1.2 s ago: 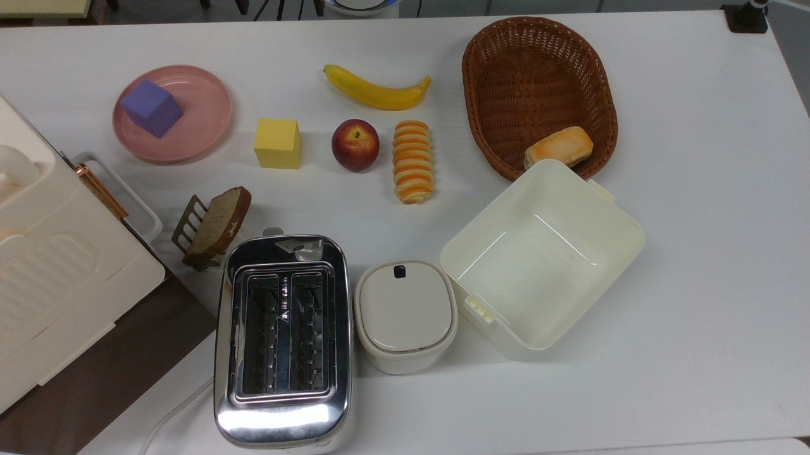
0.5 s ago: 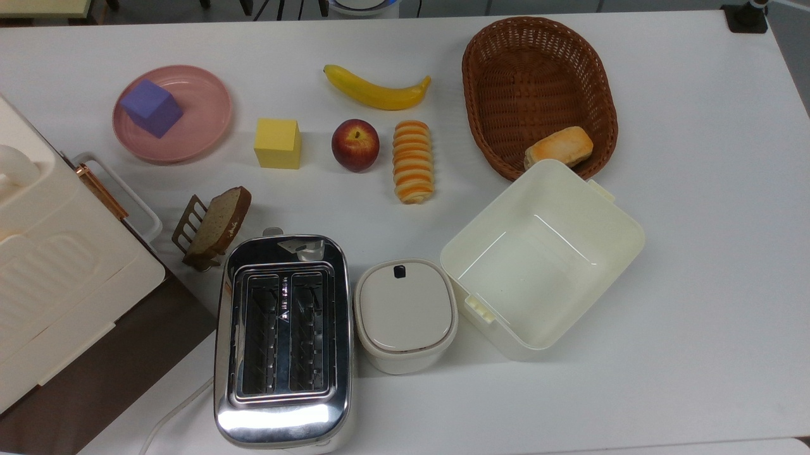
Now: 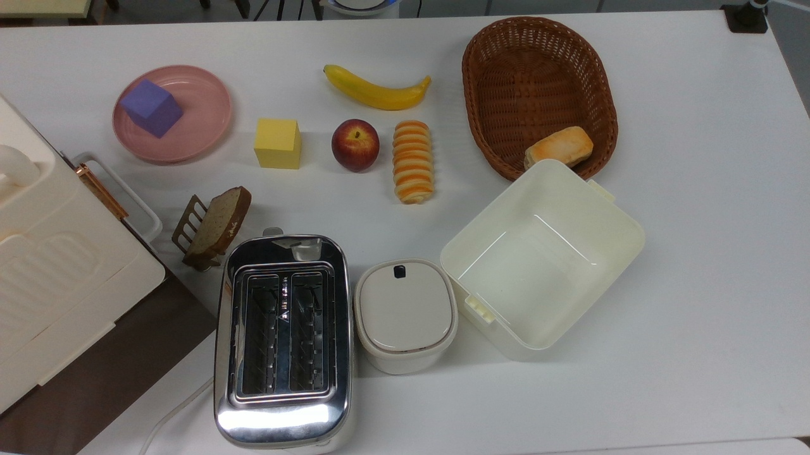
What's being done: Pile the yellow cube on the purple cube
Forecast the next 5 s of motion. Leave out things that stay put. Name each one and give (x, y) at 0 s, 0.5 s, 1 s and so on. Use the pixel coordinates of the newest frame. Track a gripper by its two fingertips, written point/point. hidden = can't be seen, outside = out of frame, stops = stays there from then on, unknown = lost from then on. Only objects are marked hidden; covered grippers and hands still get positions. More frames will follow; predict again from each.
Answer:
yellow cube: (277, 143) (277, 143) (277, 143) (277, 143) (277, 143) (277, 143) (277, 143) (277, 143) (278, 143) (262, 138) (205, 113)
gripper: (247, 10)/(315, 11) (241, 72)/(301, 77) (237, 90)/(294, 96) (236, 119)/(292, 124) (237, 131)/(292, 135) (237, 133)/(292, 136) (241, 133)/(296, 137) (246, 134)/(300, 139) (255, 141)/(305, 144) (261, 144)/(296, 146) (185, 106)/(220, 117)

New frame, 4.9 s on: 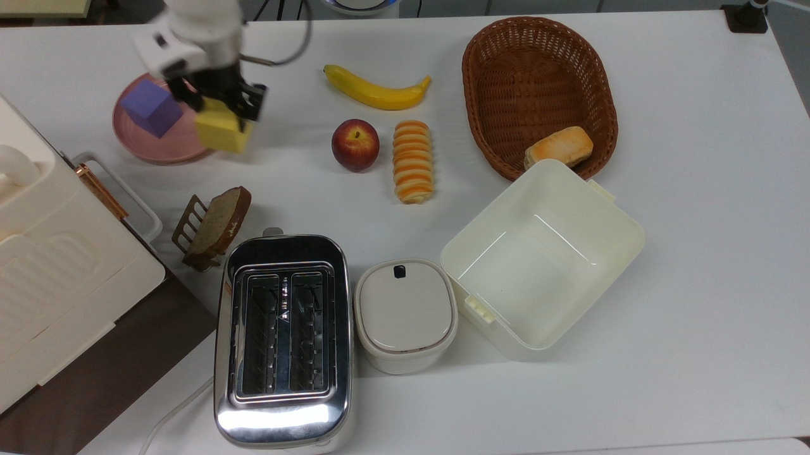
yellow cube: (224, 124) (149, 81) (124, 62) (131, 69) (135, 78) (138, 89) stops
gripper: (209, 122)/(245, 130) (131, 70)/(165, 86) (109, 53)/(140, 69) (117, 61)/(149, 76) (120, 72)/(152, 87) (124, 82)/(155, 96) (120, 80)/(169, 101) (102, 49)/(152, 73) outside/(184, 7) (219, 3)/(285, 15) (237, 16)/(305, 23)

